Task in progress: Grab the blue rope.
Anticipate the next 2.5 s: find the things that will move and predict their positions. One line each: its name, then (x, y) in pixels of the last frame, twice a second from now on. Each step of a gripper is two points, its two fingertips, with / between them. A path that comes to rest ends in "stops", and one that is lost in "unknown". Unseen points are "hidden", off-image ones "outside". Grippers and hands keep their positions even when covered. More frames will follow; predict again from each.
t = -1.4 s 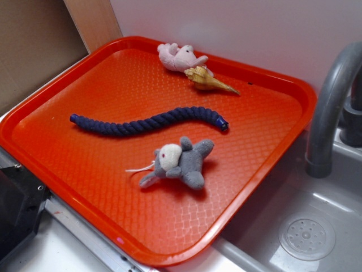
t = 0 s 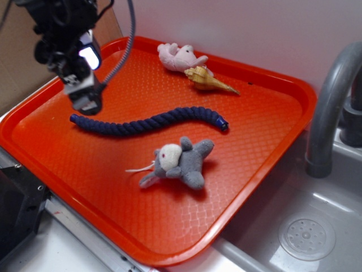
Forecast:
blue rope: (148, 124) (148, 125) (149, 125) (149, 126) (141, 127) (111, 82)
black robot gripper: (92, 110)/(95, 66) (108, 122)/(110, 86) (124, 133)/(125, 105) (140, 145)/(141, 124) (130, 145)/(132, 127) (109, 95)/(109, 77)

